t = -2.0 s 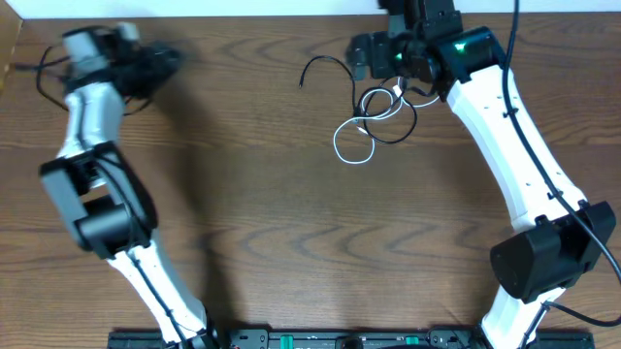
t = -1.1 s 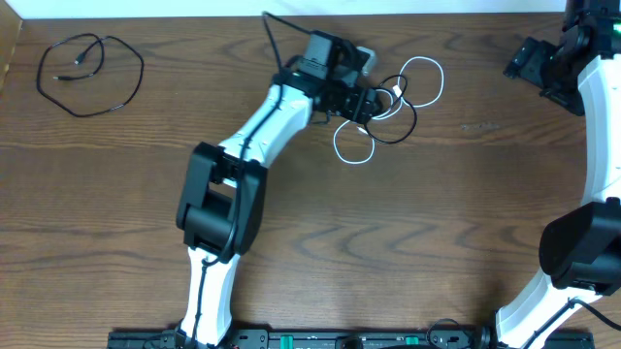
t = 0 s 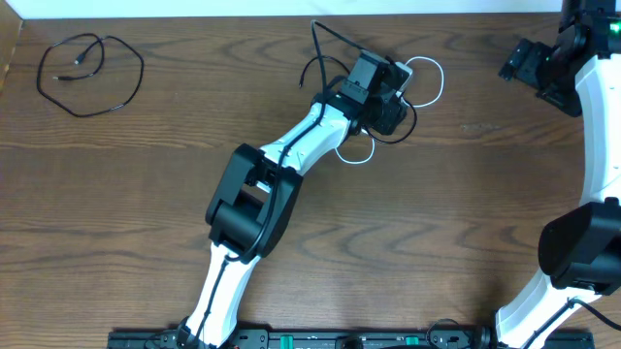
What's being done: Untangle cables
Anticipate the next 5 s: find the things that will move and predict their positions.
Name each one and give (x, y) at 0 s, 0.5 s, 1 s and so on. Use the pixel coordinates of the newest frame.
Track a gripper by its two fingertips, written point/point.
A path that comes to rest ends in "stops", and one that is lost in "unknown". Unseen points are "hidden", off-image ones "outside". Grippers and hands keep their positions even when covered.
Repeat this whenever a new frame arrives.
black cable: (369, 99) (367, 101) (390, 50) (380, 47) (371, 43) (362, 42) (359, 47) (362, 48) (369, 49) (388, 37) (404, 35)
white cable: (386, 109) (386, 110) (390, 101) (375, 108) (360, 115) (347, 122) (340, 123) (342, 124) (344, 123) (343, 115) (353, 106)
robot's left gripper: (387, 101)/(404, 113) (395, 106)/(397, 107) outside outside outside outside outside outside outside outside outside
robot's right gripper: (511, 75)/(558, 102) (510, 75)/(558, 102) (511, 75)/(558, 102) (510, 74)/(558, 101) (442, 59)/(479, 65) (358, 66)/(379, 43) (361, 60)/(376, 46) (352, 58)/(361, 49) (362, 45)/(362, 45) outside outside

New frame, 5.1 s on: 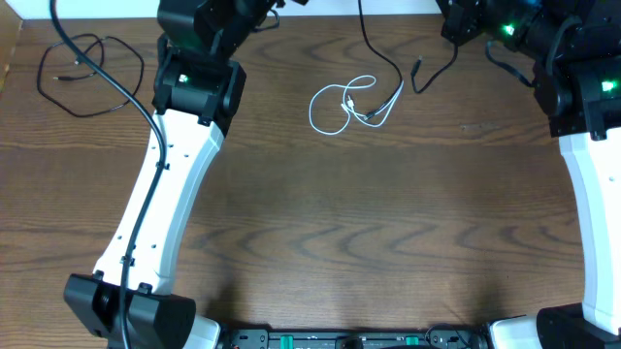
black cable: (408, 35) (389, 38) (368, 58) (363, 64) (353, 52) (262, 32) (151, 64) (93, 114) (68, 143) (61, 165) (62, 186)
robot's right gripper: outside outside (377, 6)/(377, 6) (375, 9)/(375, 9) (381, 10)/(381, 10) (387, 16)/(435, 3) (393, 14)/(444, 4) (393, 15)/(444, 6) (393, 15)/(444, 8) (393, 18)/(444, 12) (393, 19)/(444, 14)

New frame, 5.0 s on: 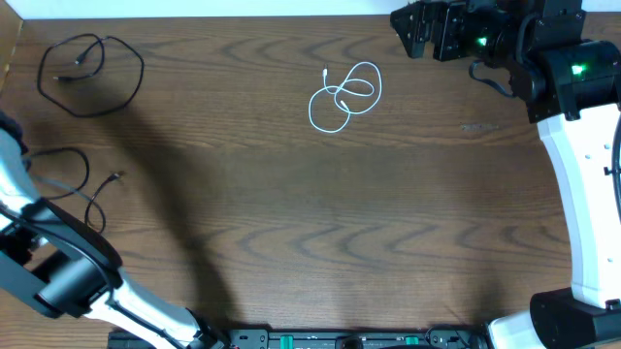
black cable: (62, 186) (56, 193) (54, 202) (52, 214) (52, 222) stops
robot's left gripper: outside outside/(3, 180) outside outside (93, 41)/(116, 27) (231, 31)/(260, 30) (308, 60)/(335, 69) (333, 85)/(358, 96) (339, 89)/(341, 90) (327, 85)/(348, 98) (327, 82)/(348, 103)
robot's right gripper: (393, 19)/(444, 14) (393, 19)/(444, 14) (393, 19)/(444, 13) (393, 18)/(444, 13) (426, 16)/(481, 29) (531, 42)/(581, 75) (544, 53)/(594, 88) stops

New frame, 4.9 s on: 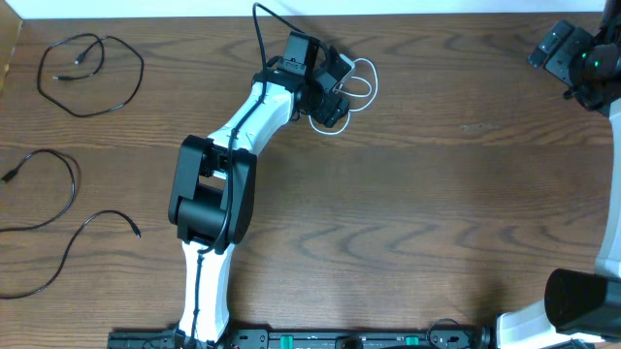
white cable: (343, 96) (343, 96) (344, 94) (333, 79) (277, 26) (247, 63) (217, 100) (191, 132) stops
robot's left gripper: (325, 90)/(346, 110) (325, 77)/(346, 98) (335, 87)/(337, 88) (320, 74)/(322, 75) outside (184, 65)/(186, 64) (154, 103)/(156, 102) (157, 132)/(181, 110) (136, 113)/(172, 82) (95, 83)/(137, 45) (95, 84)/(137, 46)
robot's right gripper: (544, 53)/(594, 88) (544, 53)/(594, 88) (544, 53)/(594, 89) (544, 53)/(594, 89) (544, 53)/(594, 89) (544, 53)/(594, 89) (544, 53)/(594, 89) (544, 53)/(594, 89) (544, 53)/(594, 89) (528, 50)/(574, 86) (515, 95)/(568, 128)

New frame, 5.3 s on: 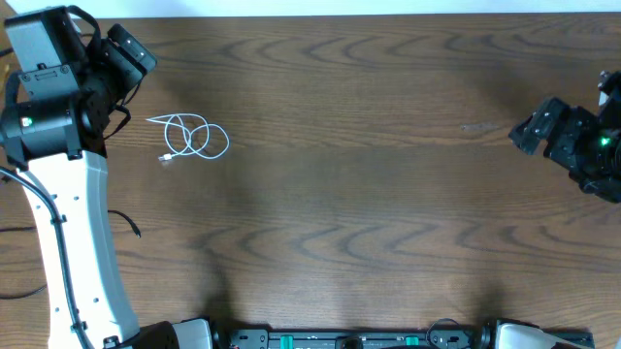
robot's right gripper: (514, 133)/(569, 167) (525, 133)/(587, 162) (513, 143)/(574, 156) (485, 179)/(541, 182) (472, 189)/(526, 189) (468, 194)/(520, 194) stops

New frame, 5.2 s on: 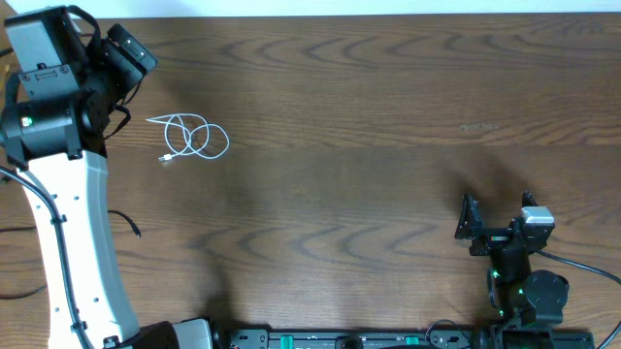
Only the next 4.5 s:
robot's left gripper: (95, 84)/(137, 46) (95, 84)/(137, 46) (102, 89)/(143, 51) (120, 118)/(163, 82) (106, 99)/(160, 77) (122, 134)/(178, 119) (145, 163)/(200, 154) (151, 180)/(205, 174) (155, 190)/(209, 185) (168, 189)/(220, 187)

